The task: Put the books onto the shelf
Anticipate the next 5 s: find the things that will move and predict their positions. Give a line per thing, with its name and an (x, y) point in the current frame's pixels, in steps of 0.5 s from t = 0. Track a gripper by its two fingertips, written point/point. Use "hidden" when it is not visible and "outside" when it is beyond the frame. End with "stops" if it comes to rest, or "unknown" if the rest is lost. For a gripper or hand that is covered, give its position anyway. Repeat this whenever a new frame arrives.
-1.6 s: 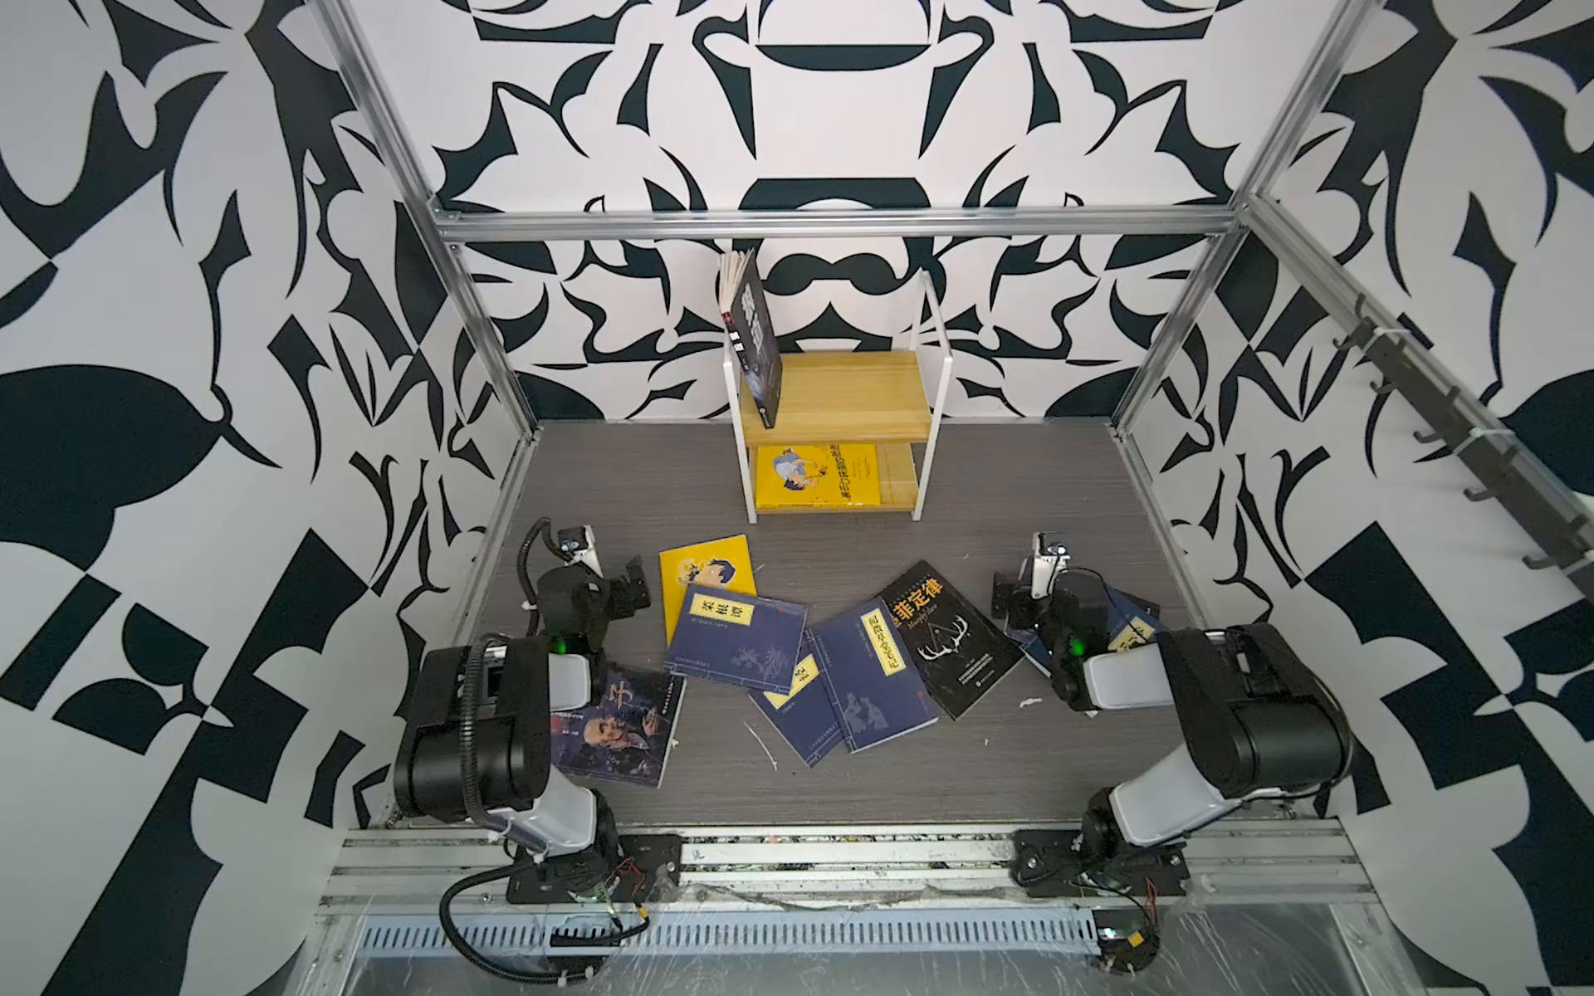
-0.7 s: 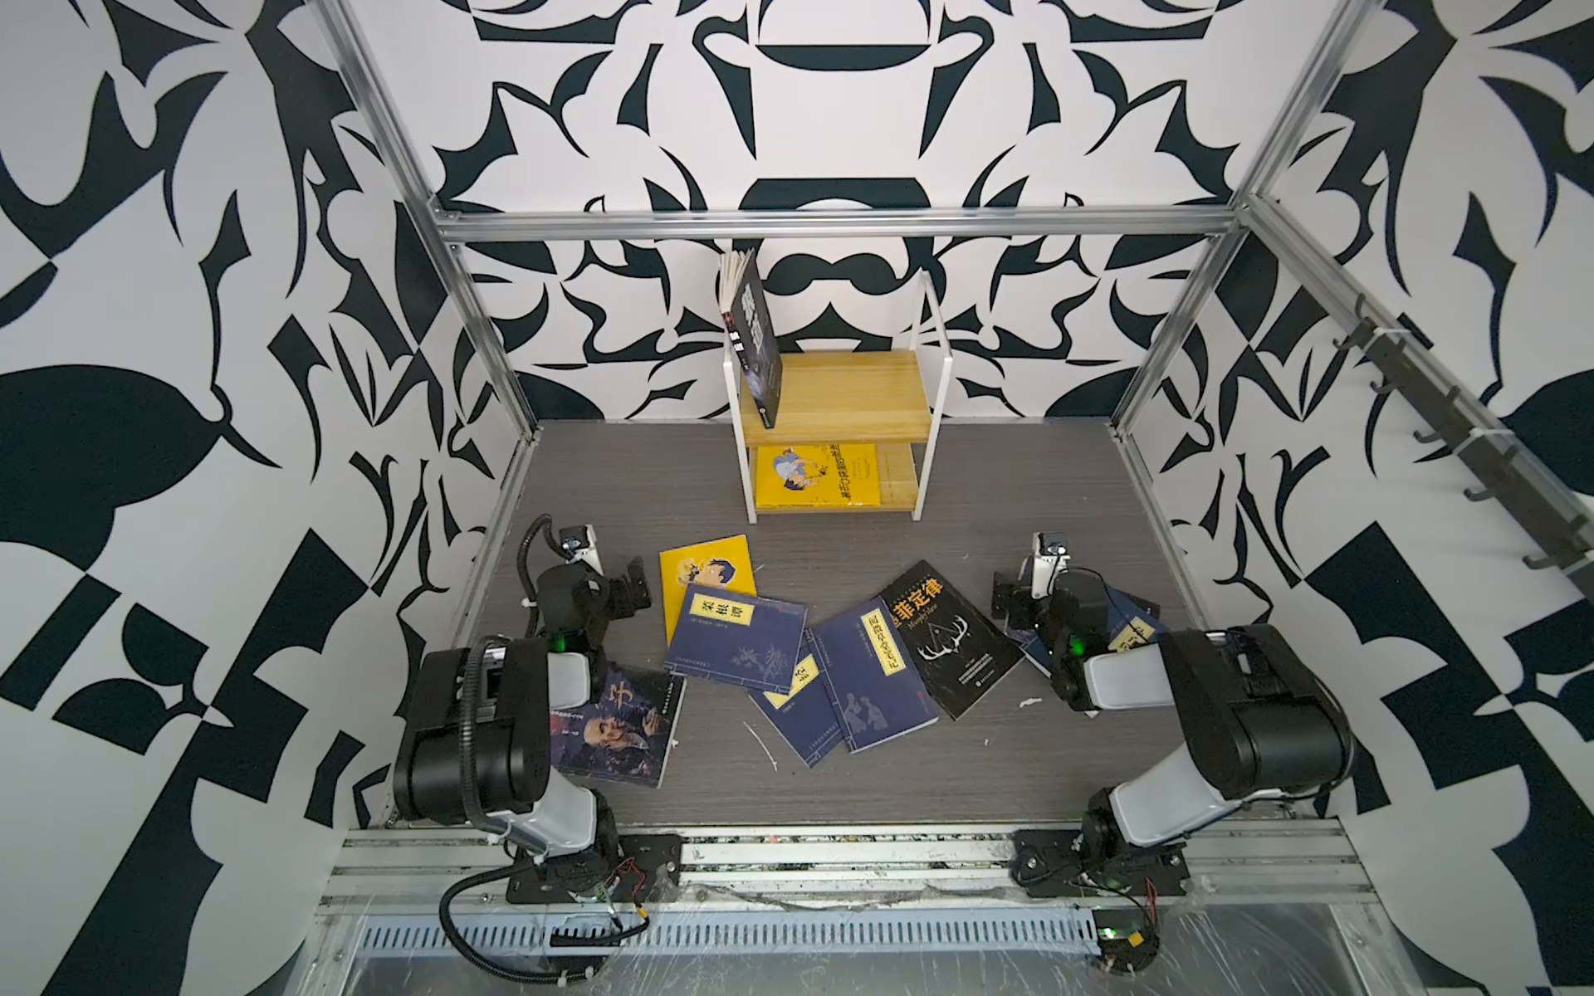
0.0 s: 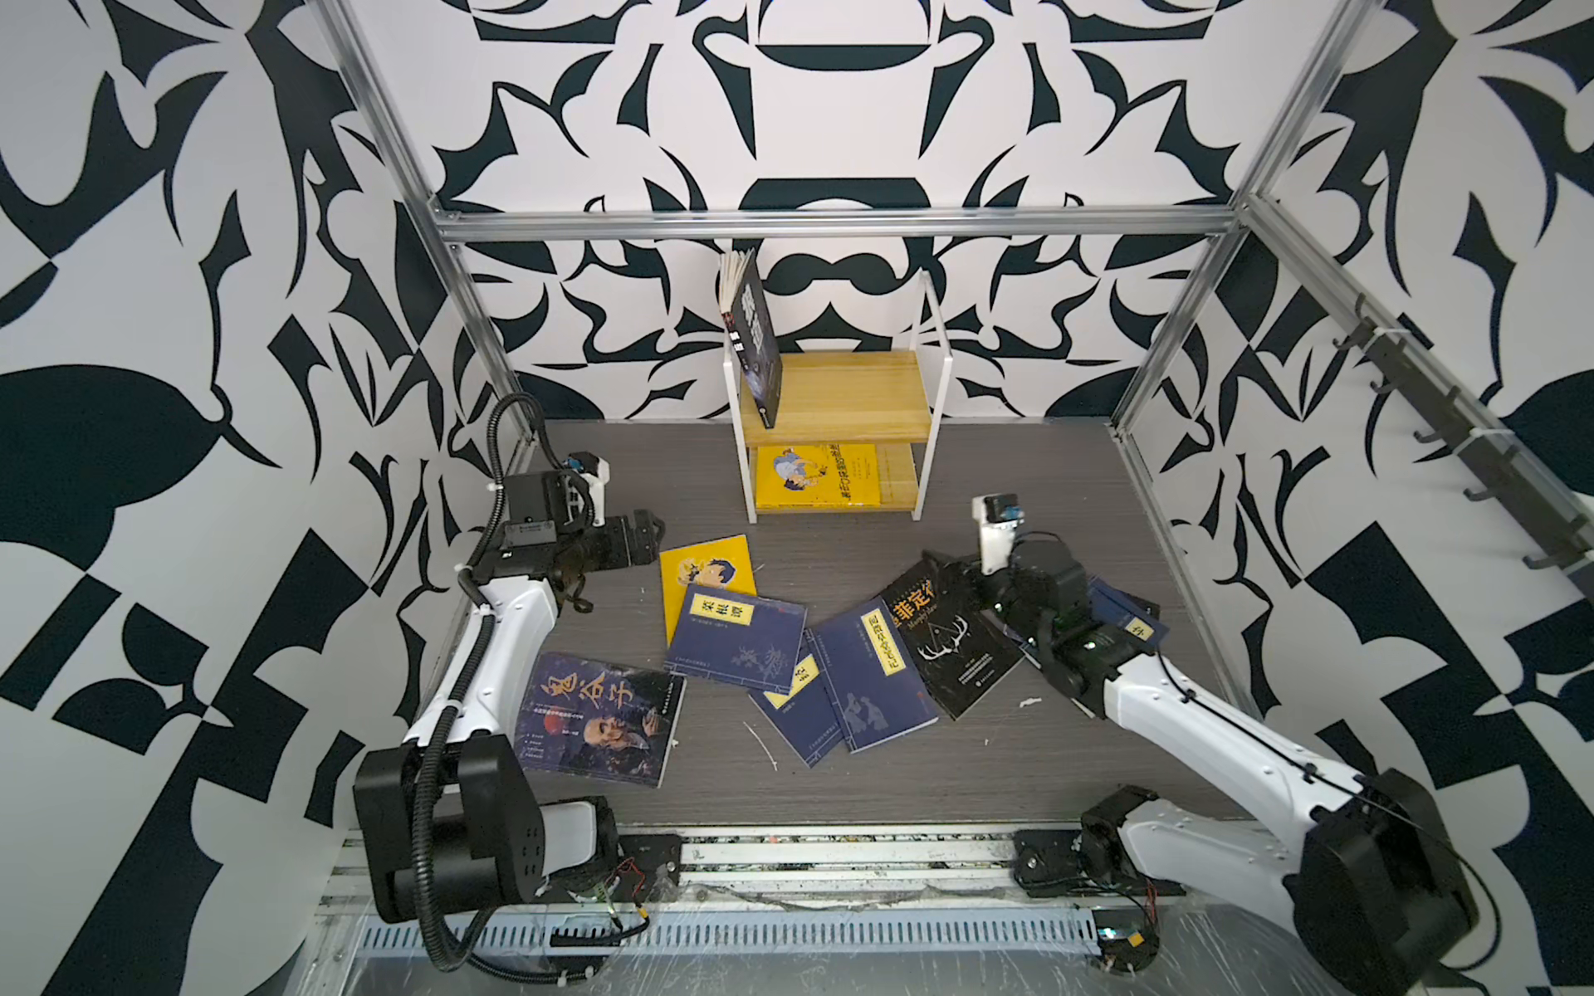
blue book with yellow label: (737, 637) (737, 637) (737, 637) (735, 631) (738, 622) (742, 613) (747, 613) (760, 616) (797, 576) (829, 528) (823, 511)
robot's left gripper: (603, 533)/(663, 527) (644, 606)/(695, 594) (667, 626)/(707, 607) (683, 619)/(704, 608) (695, 596)/(698, 595) (702, 592)/(704, 590) (703, 592)/(705, 590) (674, 589)/(705, 571) (617, 569)/(668, 550) stops
robot's right gripper: (926, 553)/(979, 543) (819, 622)/(856, 611) (785, 648)/(805, 647) (777, 652)/(797, 652) (786, 632)/(811, 627) (764, 649)/(798, 610) (734, 665)/(752, 612) (762, 619)/(762, 617) (802, 562)/(803, 560) (838, 512)/(838, 509) (819, 480)/(819, 478)

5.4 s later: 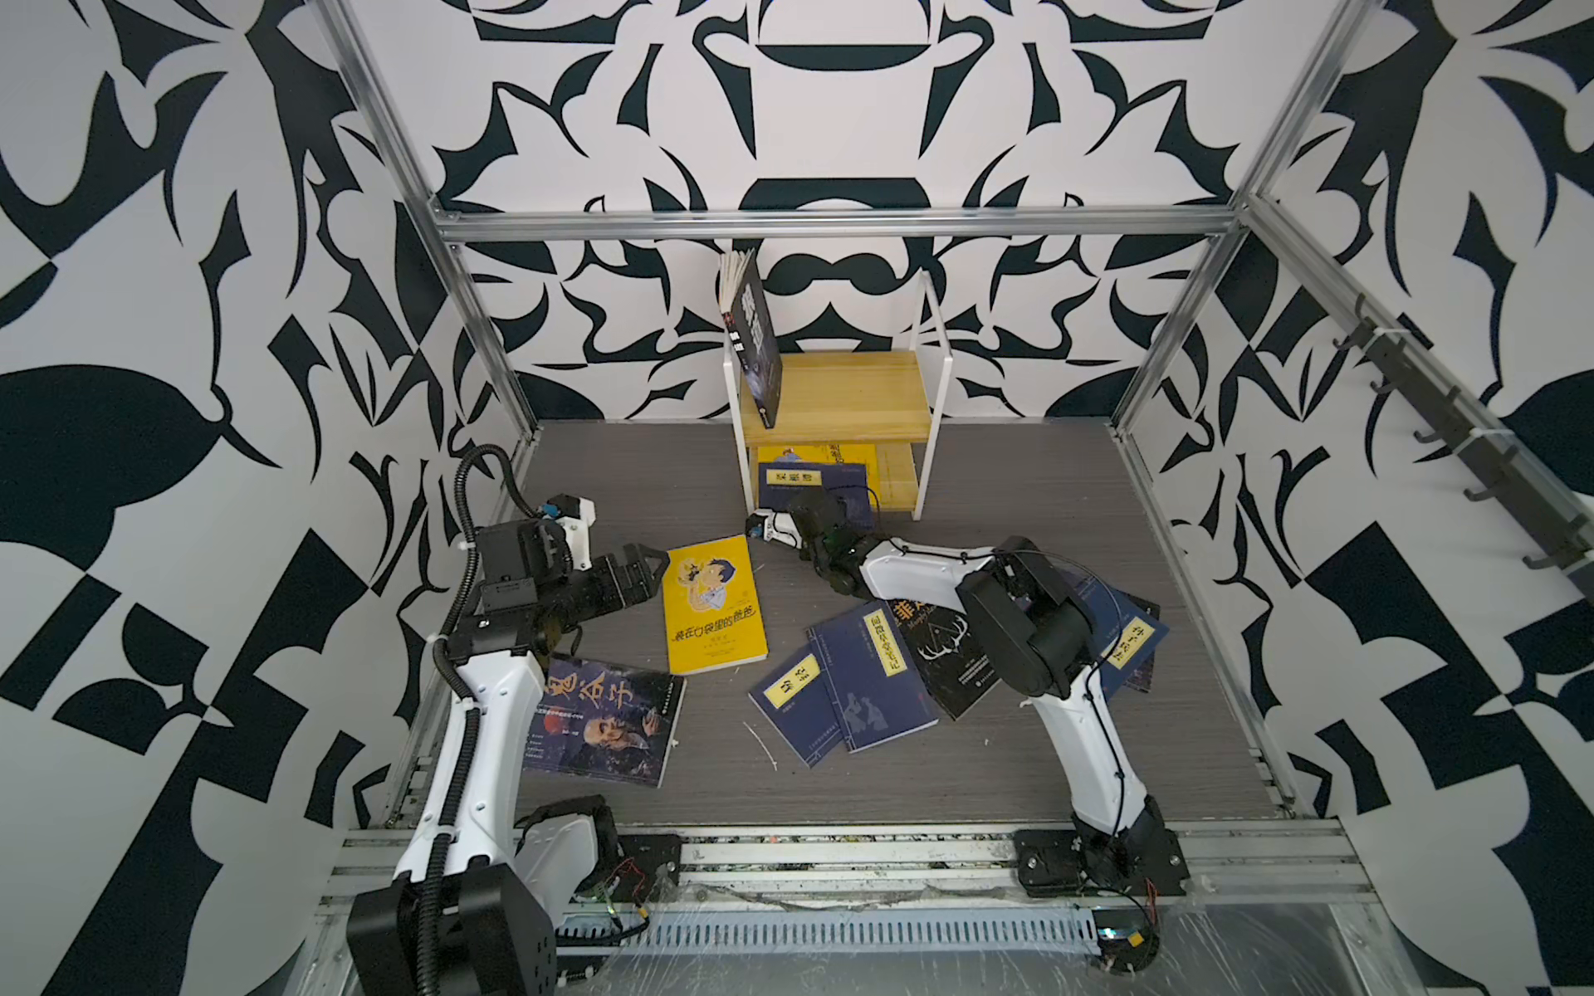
robot's left gripper: (614, 576)/(667, 559) (615, 575)/(668, 558) (615, 575)/(668, 558) (614, 575)/(668, 557) (612, 575)/(665, 557) (612, 575)/(665, 557) (613, 575)/(666, 557) (616, 573)/(669, 558) (684, 560)/(732, 567) (777, 583)/(819, 612) (793, 613)/(842, 622)
robot's right gripper: (813, 514)/(814, 498) (826, 527)/(830, 492) (819, 515)/(824, 480) (810, 513)/(816, 482) (816, 506)/(821, 479) (811, 509)/(817, 484) (813, 500)/(818, 481) (818, 503)/(829, 480) (869, 582)/(901, 564) (884, 689)/(912, 683) (915, 741)/(938, 742)

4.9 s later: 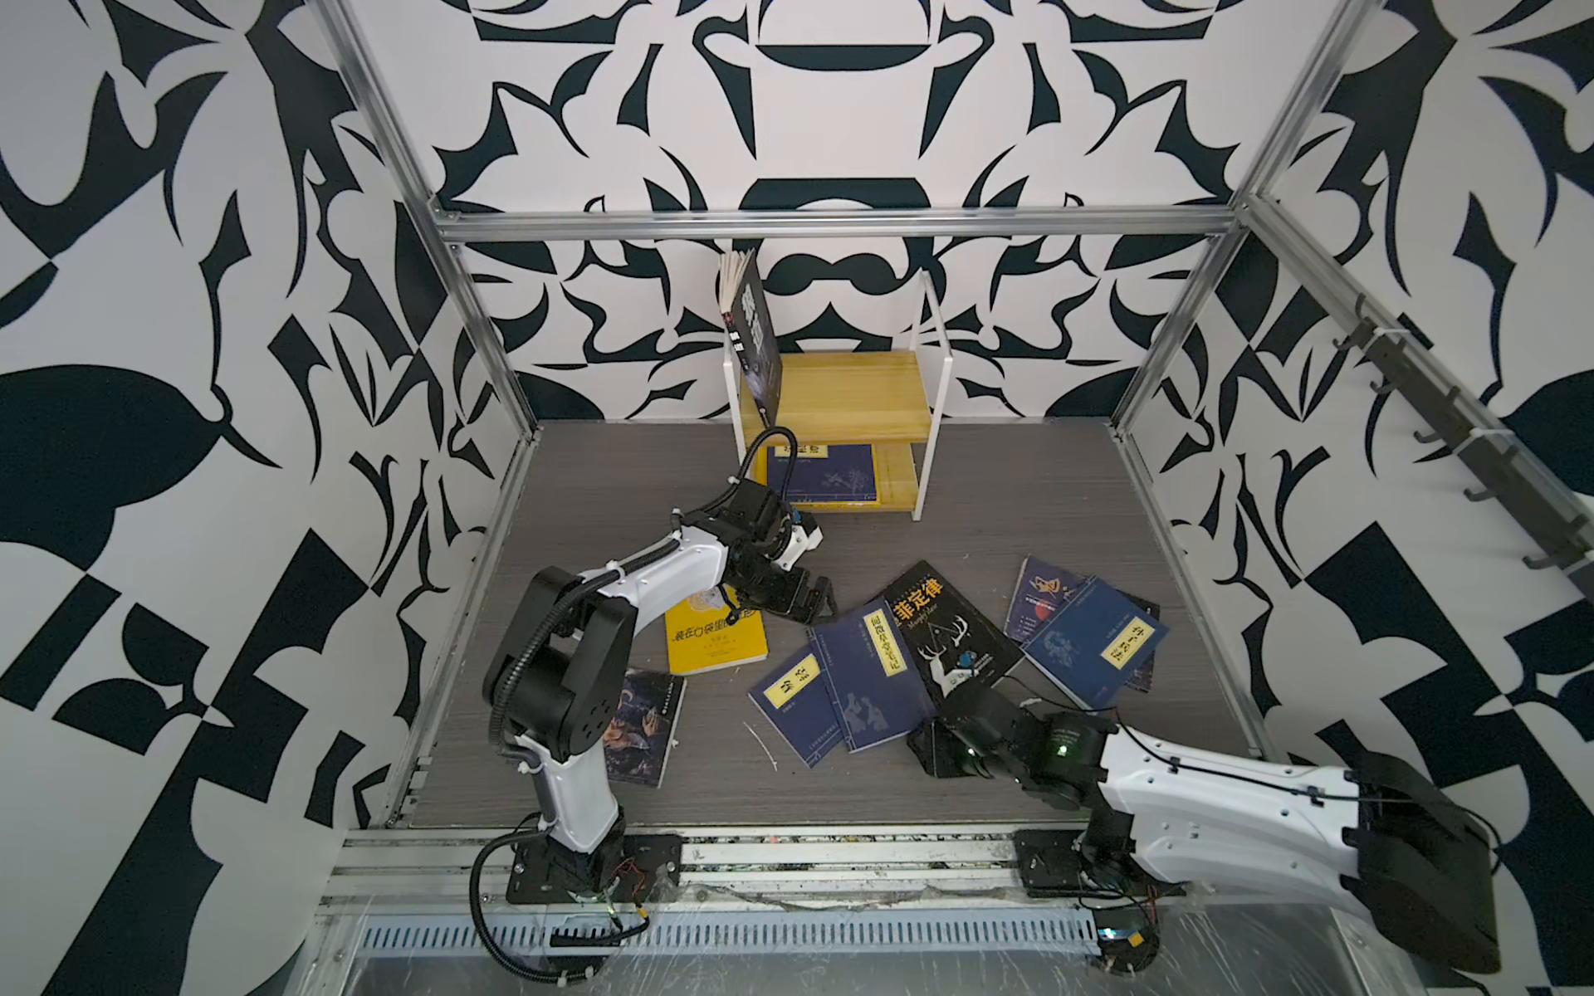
blue book with yellow label: (872, 672) (867, 672) (857, 672) (840, 663) (818, 632) (792, 593) (791, 586) (805, 587) (844, 544) (843, 504) (835, 481)
robot's left gripper: (789, 605)/(837, 618) (789, 618)/(837, 618) (804, 635)/(840, 629) (821, 632)/(836, 628) (800, 604)/(804, 602) (765, 566)/(768, 563) (762, 559)/(766, 555) (710, 551)/(735, 526) (640, 534)/(695, 522) (620, 566)/(677, 554) (616, 563)/(675, 552)
robot's right gripper: (909, 739)/(931, 738) (909, 722)/(930, 726) (917, 695)/(934, 700) (890, 675)/(905, 679) (877, 655)/(907, 652) (793, 652)/(820, 618) (781, 629)/(794, 599) (820, 601)/(821, 600) (865, 560)/(865, 558) (867, 503)/(867, 501) (842, 490)/(843, 489)

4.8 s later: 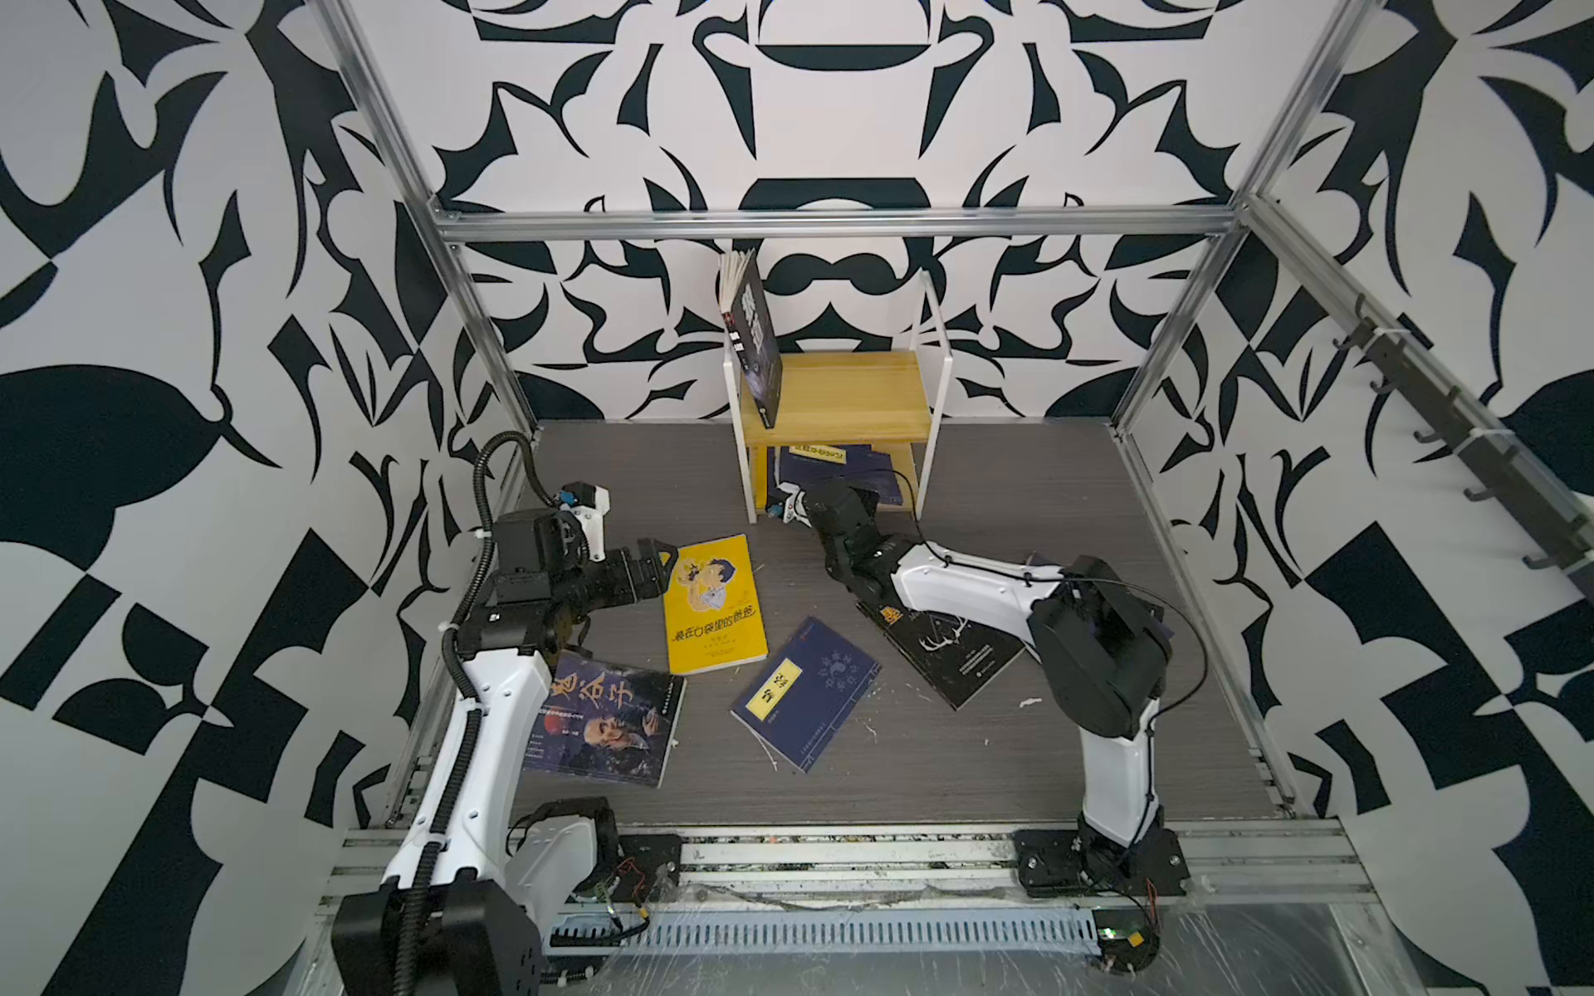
robot's right gripper: (851, 484)/(852, 483) (842, 502)/(842, 501) (834, 489)/(835, 483) (830, 512)/(831, 498) (829, 520)/(831, 493) (842, 525)/(845, 498) (840, 501)/(843, 480) (822, 517)/(829, 486) (812, 519)/(820, 491) (806, 503)/(812, 485) (805, 504)/(812, 482)

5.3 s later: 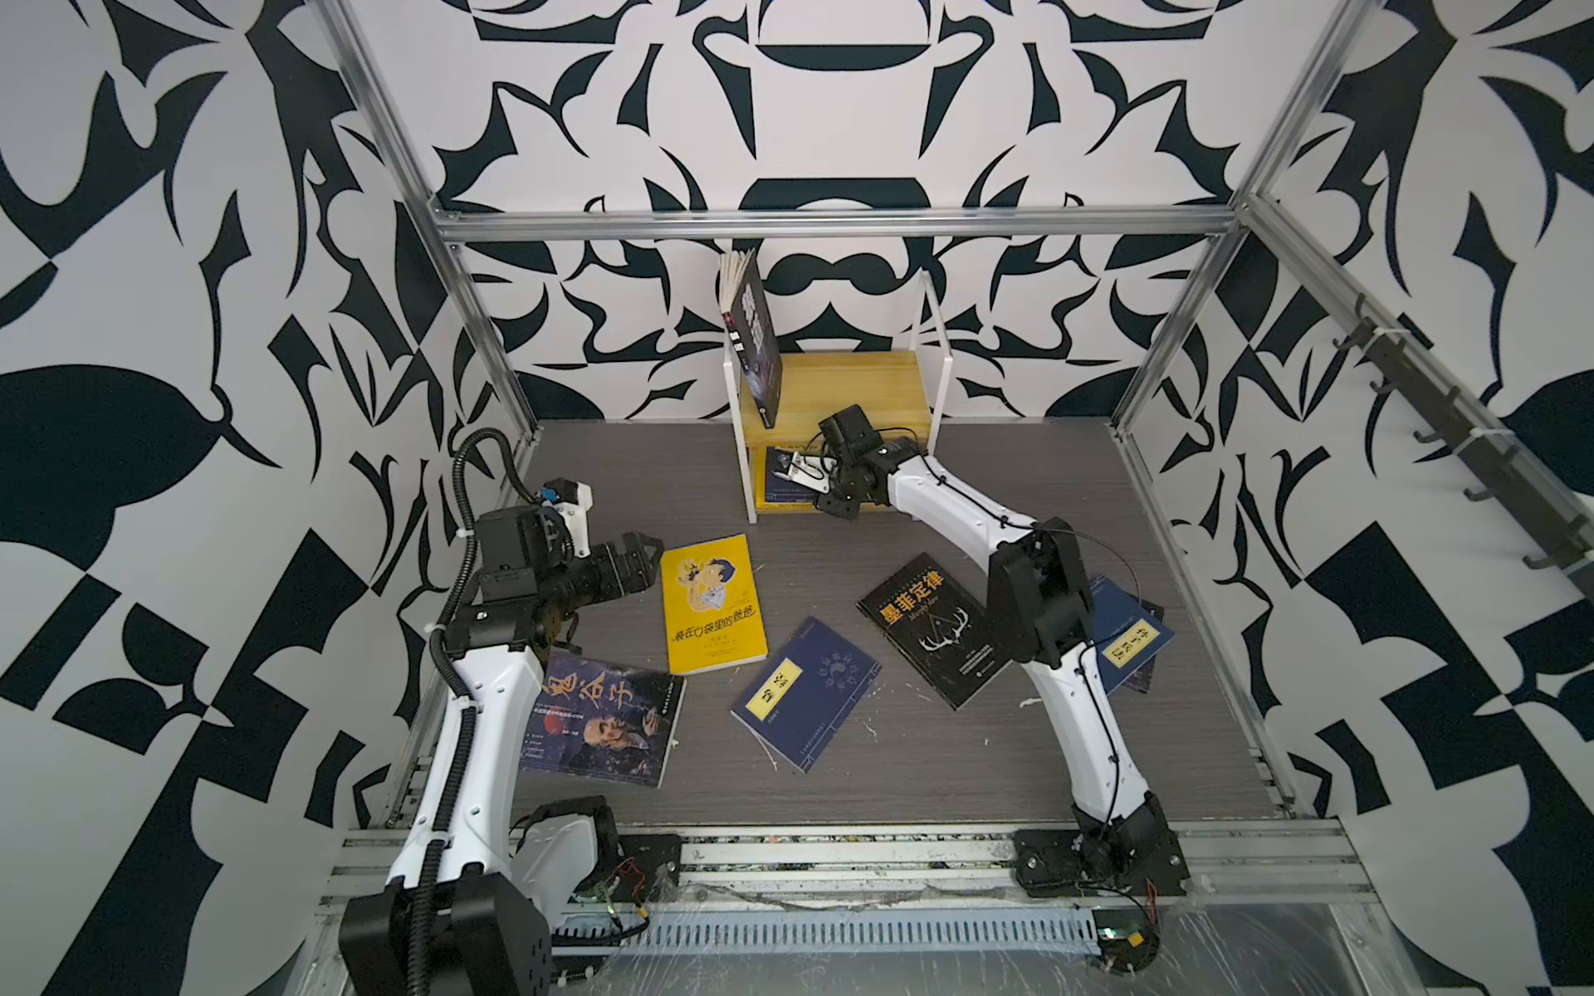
purple book with portrait: (598, 720) (598, 720) (598, 720) (598, 720) (598, 720) (598, 720) (598, 720) (595, 720) (594, 703) (594, 686) (593, 670)
robot's left gripper: (602, 560)/(660, 546) (603, 560)/(661, 545) (601, 560)/(659, 545) (601, 560)/(659, 545) (599, 559)/(658, 545) (544, 548)/(615, 551) (449, 661)/(521, 652) (490, 708)/(546, 694) (532, 702)/(572, 696) (533, 694)/(560, 692) (542, 664)/(551, 664)
robot's right gripper: (820, 501)/(826, 479) (823, 498)/(829, 480) (819, 501)/(826, 478) (819, 499)/(824, 482) (817, 502)/(825, 481) (786, 558)/(810, 524) (718, 666)/(753, 647) (673, 719)/(706, 702) (651, 735)/(681, 719) (645, 710)/(671, 701) (650, 694)/(680, 684)

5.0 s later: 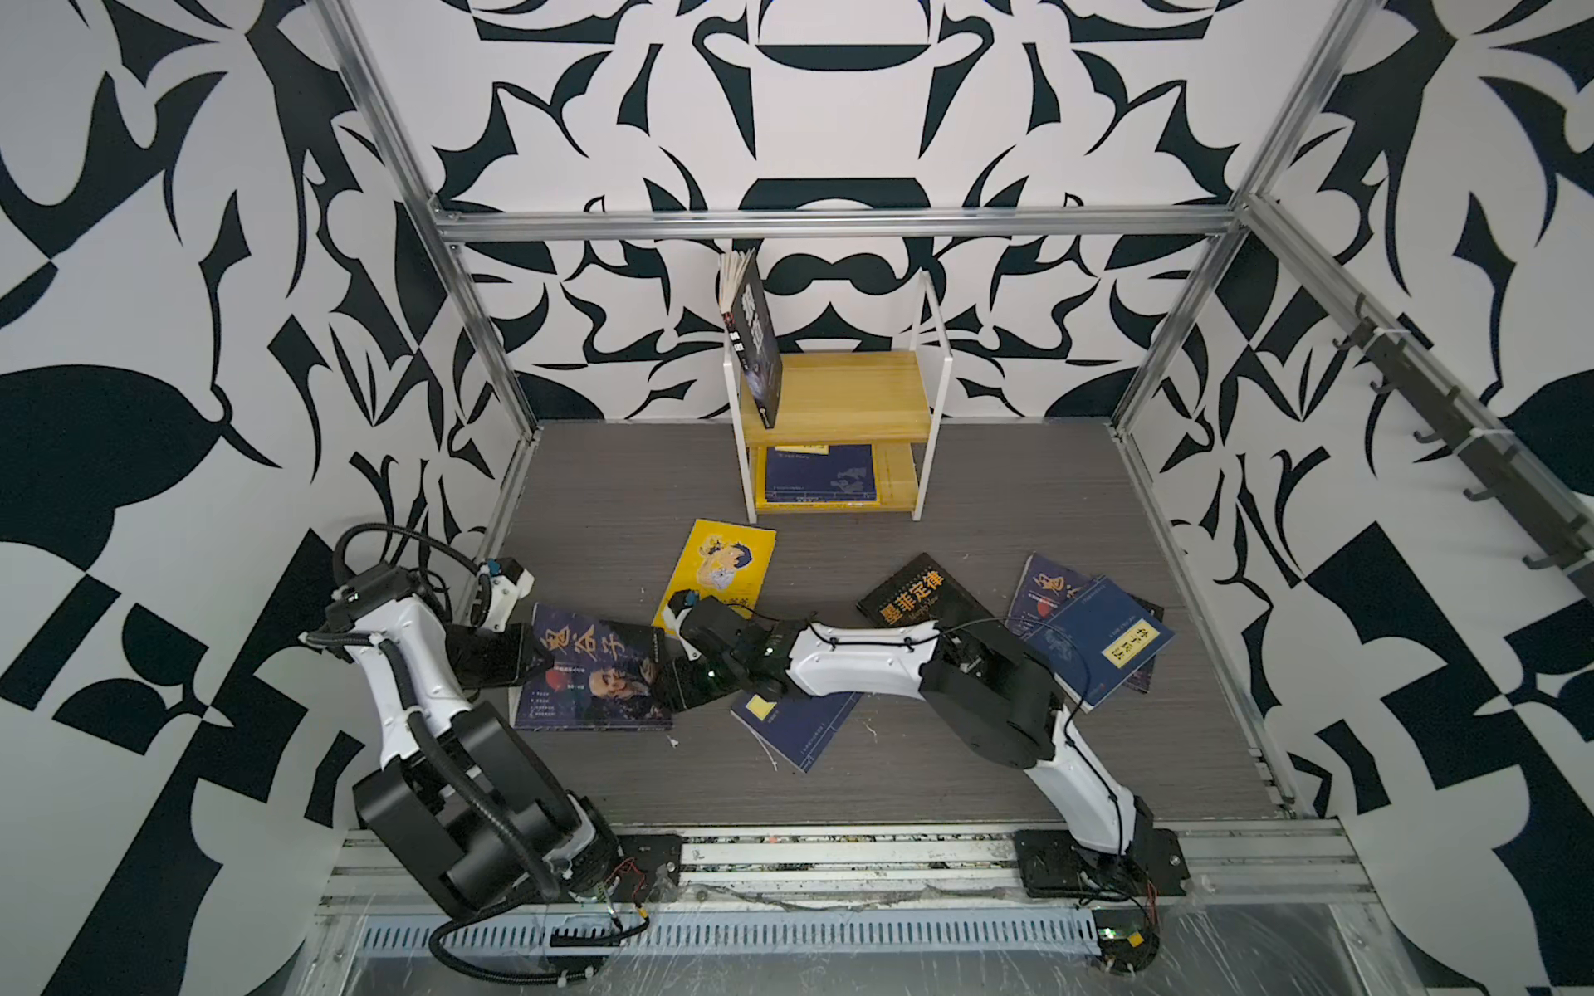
purple book with portrait: (593, 670) (630, 560) (693, 520) (709, 525) (715, 545) (743, 558) (798, 472) (865, 375) (832, 321) (807, 326) (785, 331)
robot's left gripper: (542, 665)/(551, 664) (584, 550)/(594, 550) (645, 507)/(654, 506) (660, 520)/(669, 518) (657, 526)/(676, 522) (566, 506)/(640, 507) (577, 550)/(648, 556) (606, 584)/(671, 592) (617, 578)/(680, 591) stops
robot's right gripper: (650, 694)/(680, 684) (702, 655)/(738, 631) (688, 684)/(714, 621) (692, 614)/(712, 561) (723, 553)/(724, 551) (770, 591)/(772, 588) (850, 530)/(854, 528) (884, 403)/(888, 402) (833, 350)/(837, 350) (811, 352)/(815, 352) (792, 363)/(797, 362)

